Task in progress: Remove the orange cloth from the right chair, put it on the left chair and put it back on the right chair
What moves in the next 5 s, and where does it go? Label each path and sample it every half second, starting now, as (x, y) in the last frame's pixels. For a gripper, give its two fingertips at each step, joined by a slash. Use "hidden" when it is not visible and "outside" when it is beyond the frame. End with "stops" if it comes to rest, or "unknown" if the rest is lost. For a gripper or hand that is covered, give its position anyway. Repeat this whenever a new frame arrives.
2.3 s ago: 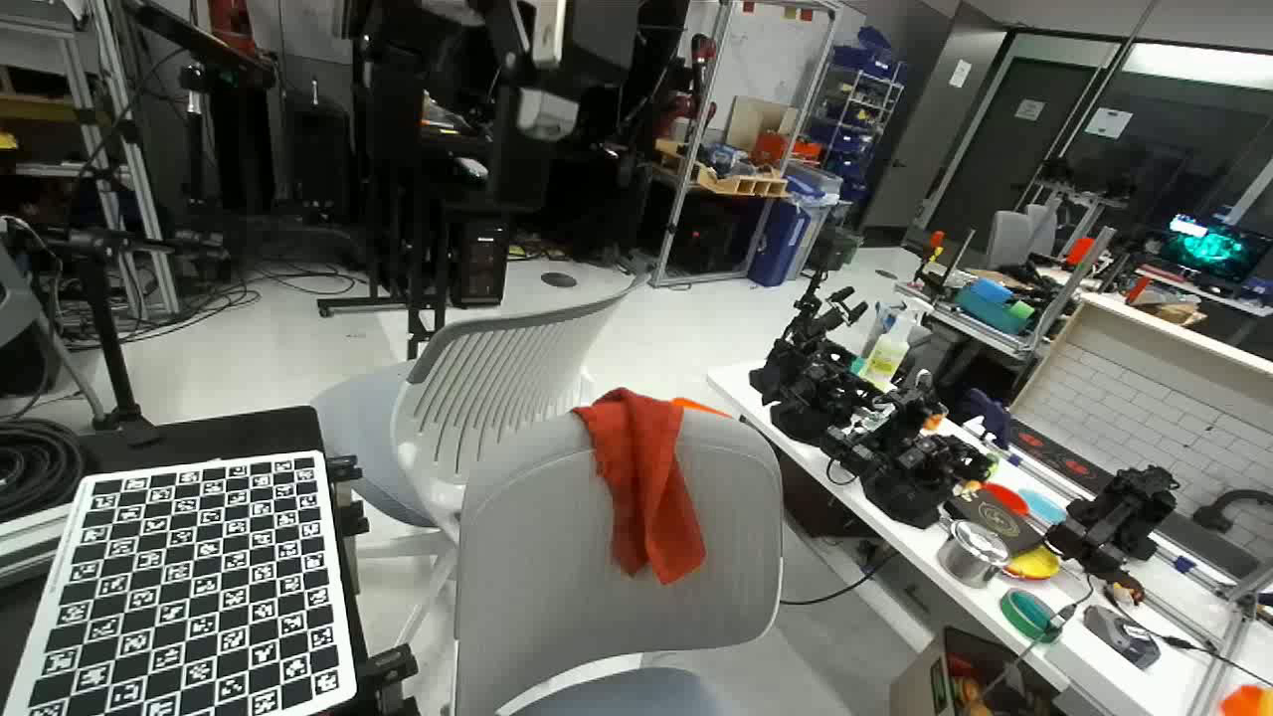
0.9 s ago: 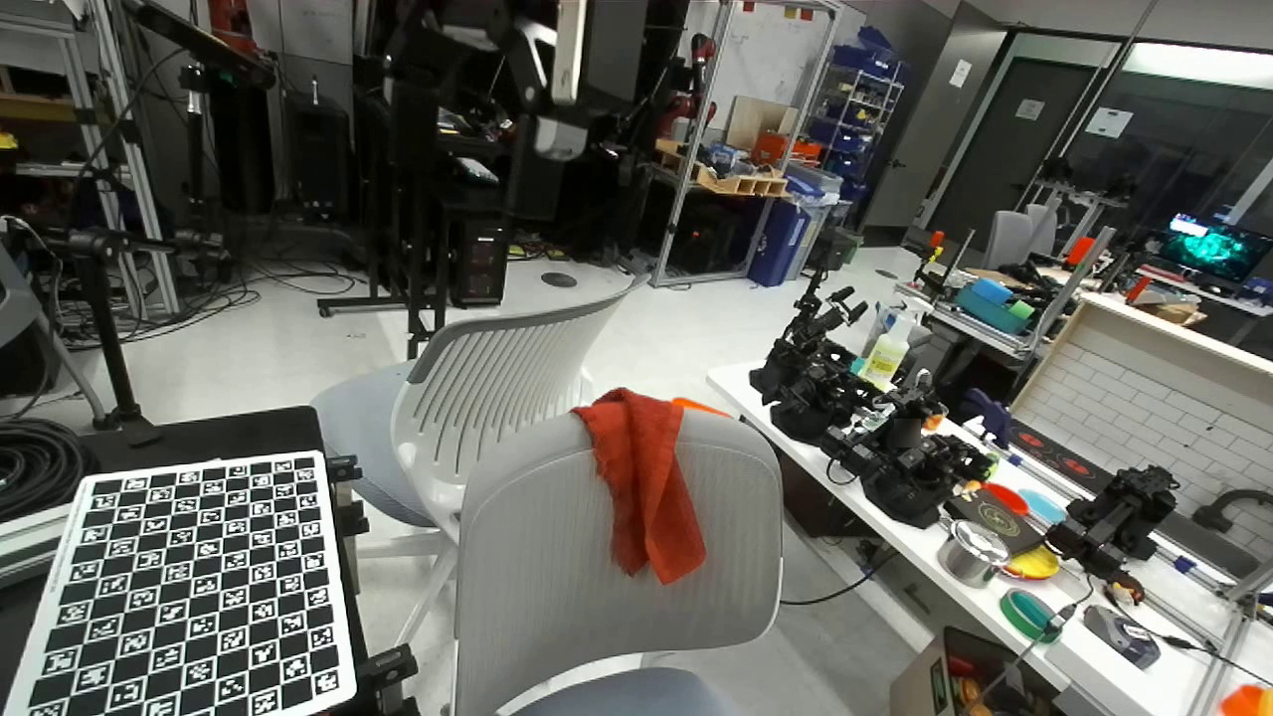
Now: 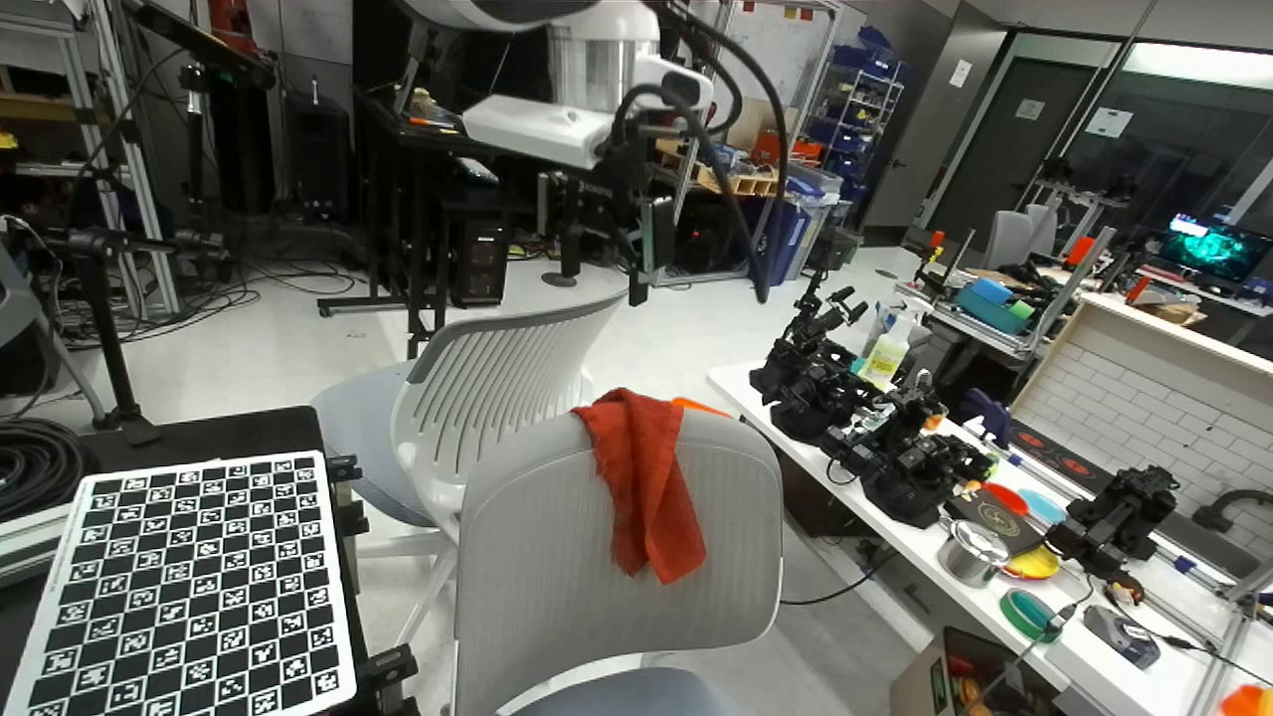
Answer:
orange cloth: (644, 477) (644, 477) (644, 477) (646, 479) (641, 469) (634, 394) (626, 254) (631, 156) (607, 206) (588, 235) (580, 253)
gripper: (637, 303)/(575, 278) (636, 358)/(598, 331) (649, 400)/(620, 371) (650, 435)/(624, 406) (639, 423)/(628, 411) (645, 339)/(641, 336) (651, 187)/(645, 186) (659, 85)/(653, 84) (638, 157)/(633, 156) (612, 177)/(607, 176) (605, 196)/(600, 194)

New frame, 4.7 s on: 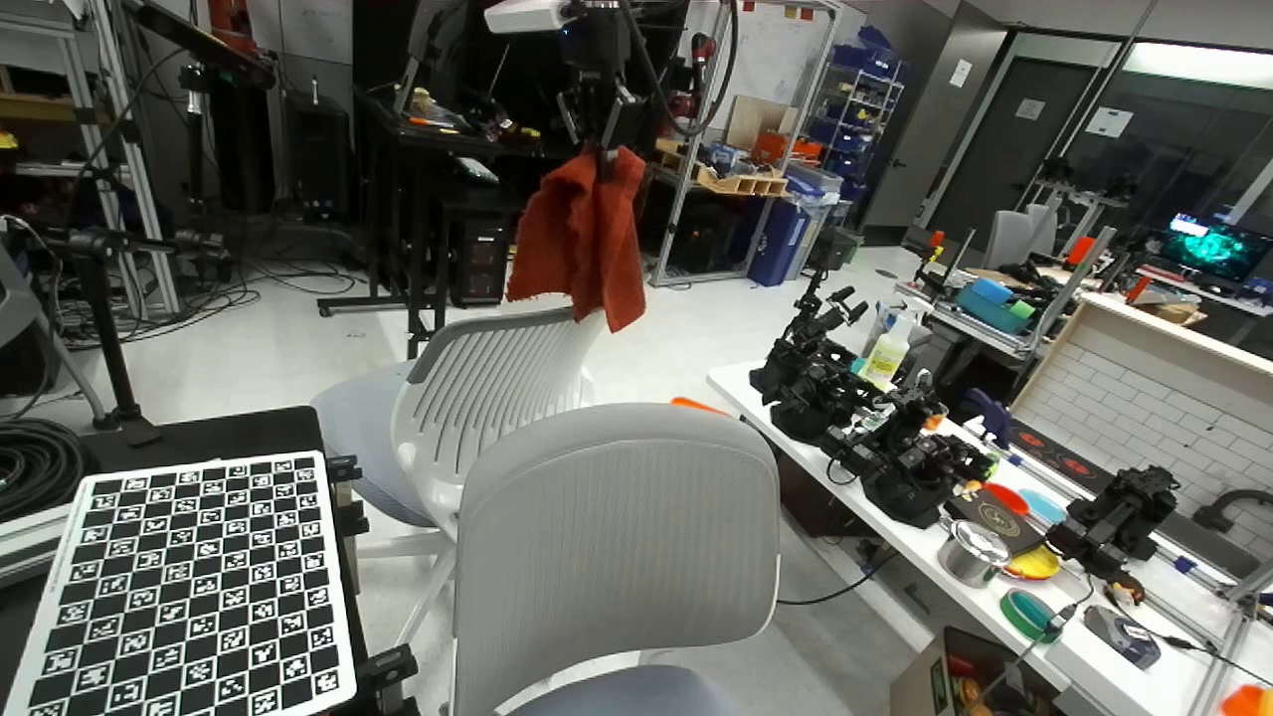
orange cloth: (581, 237) (579, 267) (586, 242) (593, 213) (601, 224) (623, 221) (654, 201) (617, 233) (597, 233) (596, 245) (598, 259)
gripper: (608, 180)/(603, 179) (604, 214)/(599, 213) (604, 218)/(600, 217) (618, 153)/(613, 152) (621, 185)/(616, 183) (671, 153)/(665, 152) (685, 146)/(679, 145) (648, 184)/(643, 183) (620, 184)/(615, 182) (619, 182)/(614, 181) (630, 209)/(625, 207)

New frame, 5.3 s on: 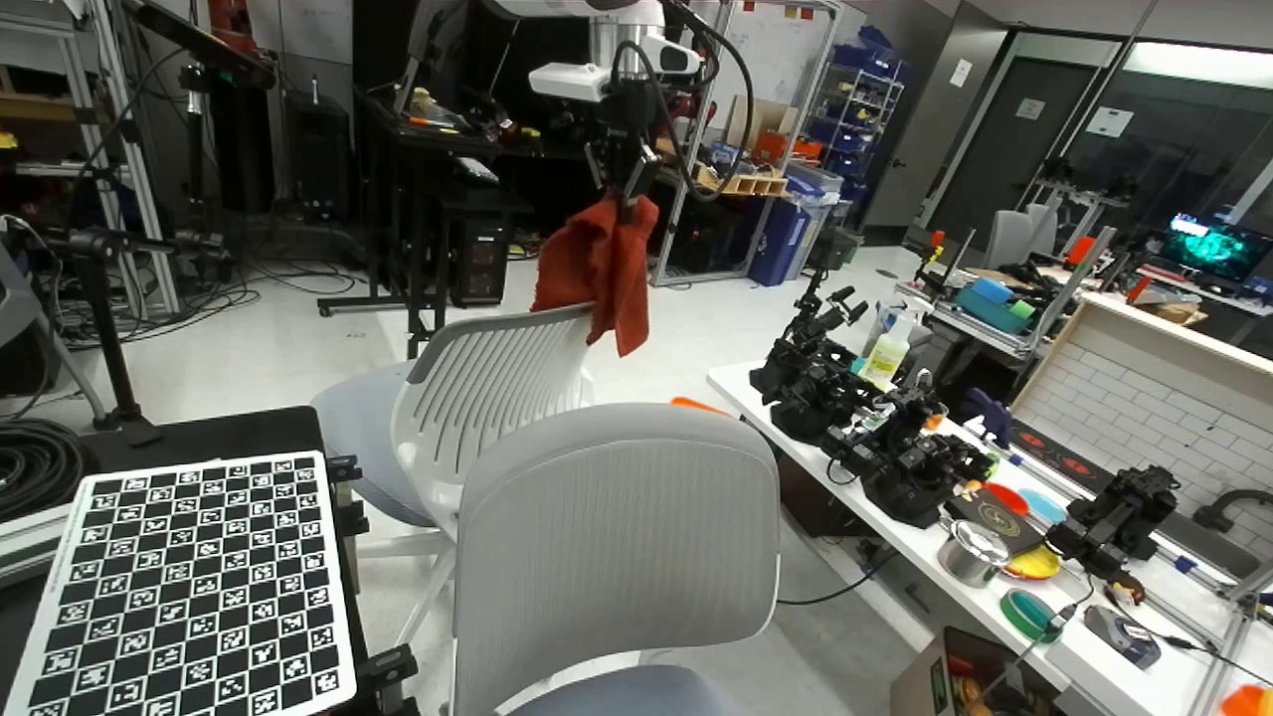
orange cloth: (599, 266) (590, 284) (592, 312) (597, 334) (597, 334) (597, 334) (597, 334) (599, 338) (597, 338) (587, 331) (588, 326)
gripper: (625, 223)/(620, 222) (610, 239)/(606, 237) (613, 262)/(598, 256) (632, 243)/(596, 229) (650, 218)/(604, 203) (649, 227)/(601, 204) (631, 259)/(586, 235) (601, 310)/(561, 285) (595, 311)/(574, 299) (589, 300)/(583, 296) (582, 298)/(575, 295)

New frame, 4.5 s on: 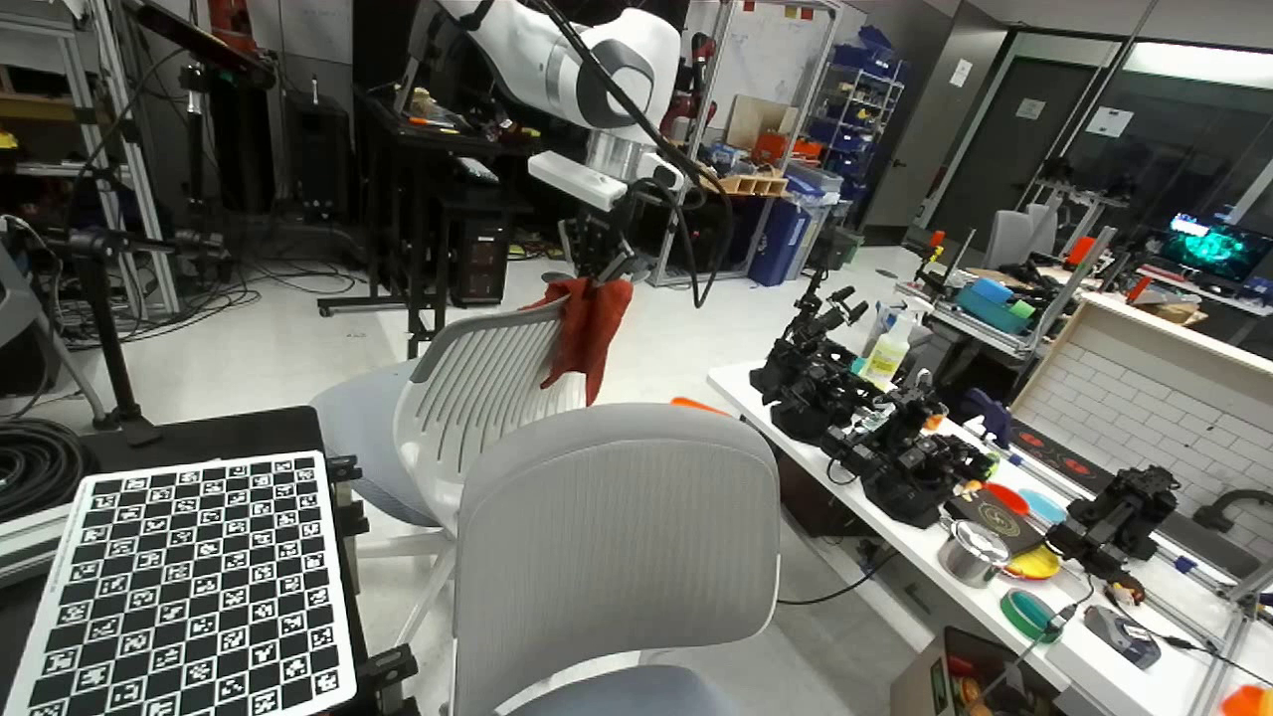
orange cloth: (587, 330) (588, 325) (589, 320) (623, 233) (666, 235) (695, 271) (668, 320) (649, 344) (641, 355) (635, 330) (633, 320)
gripper: (589, 299)/(582, 295) (581, 298)/(575, 295) (600, 272)/(593, 268) (645, 167)/(637, 165) (696, 168)/(686, 166) (730, 195)/(720, 193) (699, 253)/(689, 250) (679, 281)/(670, 277) (674, 290)/(665, 286) (661, 254)/(653, 251) (649, 250)/(641, 247)

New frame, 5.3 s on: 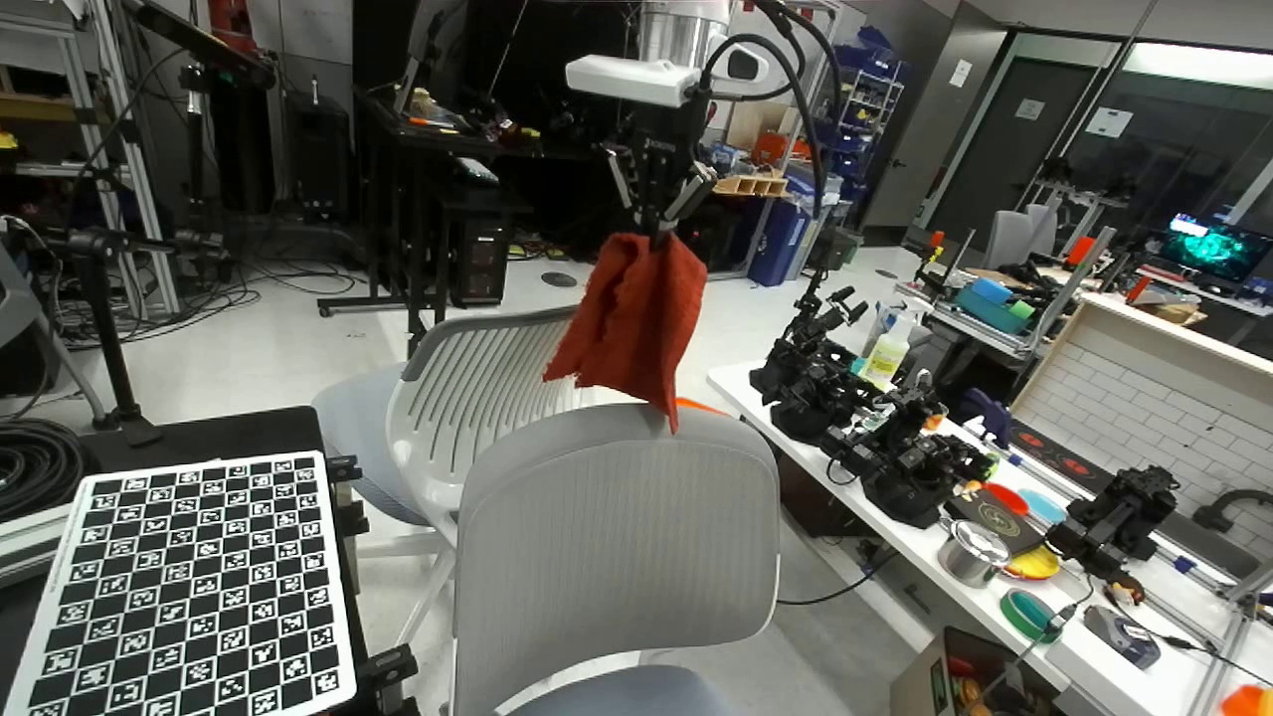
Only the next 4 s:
orange cloth: (633, 322) (664, 322) (681, 345) (657, 348) (647, 352) (643, 368) (642, 415) (641, 477) (640, 481)
gripper: (656, 250)/(648, 247) (694, 254)/(685, 251) (715, 274)/(706, 270) (686, 276)/(677, 272) (667, 277)/(658, 274) (668, 292)/(659, 288) (657, 331)/(649, 326) (649, 367)/(632, 358) (704, 292)/(653, 275)

